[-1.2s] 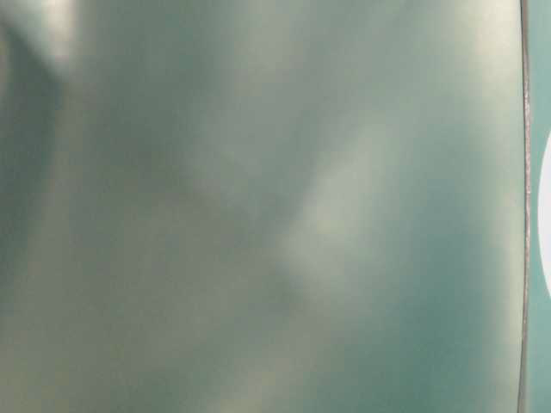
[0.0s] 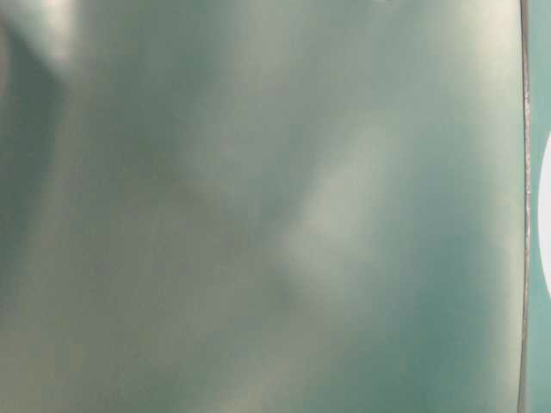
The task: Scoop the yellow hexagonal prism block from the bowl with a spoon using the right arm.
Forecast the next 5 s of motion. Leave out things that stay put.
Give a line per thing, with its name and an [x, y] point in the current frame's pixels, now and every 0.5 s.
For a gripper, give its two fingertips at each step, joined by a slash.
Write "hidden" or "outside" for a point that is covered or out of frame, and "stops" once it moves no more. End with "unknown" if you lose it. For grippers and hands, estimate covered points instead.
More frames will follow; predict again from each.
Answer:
red plastic spoon: hidden hidden hidden hidden hidden hidden hidden [535, 52] [505, 80] hidden hidden
black robot gripper: outside outside outside outside outside outside outside outside [455, 42]/[461, 34] [512, 70]/[514, 64] [549, 100]/[549, 94]

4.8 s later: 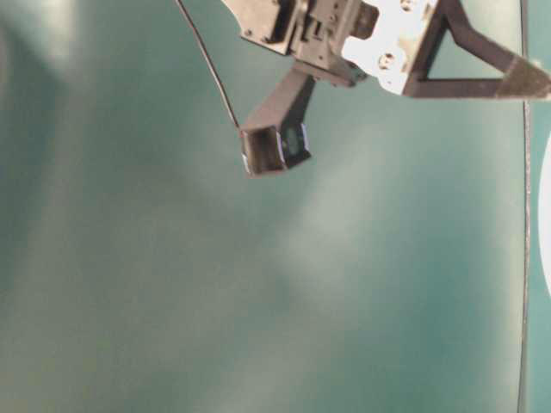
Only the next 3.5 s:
red plastic spoon: hidden hidden hidden hidden [537, 218] [497, 237] [408, 247] [342, 203]
yellow hexagonal prism block: hidden hidden hidden hidden hidden hidden [413, 299] [341, 242]
black robot gripper: [549, 89]/[549, 83] [549, 113]/[549, 108] [549, 164]/[549, 159] [540, 197]/[541, 191] [518, 207]/[521, 200] [472, 214]/[478, 206] [379, 207]/[390, 197] [319, 161]/[333, 153]

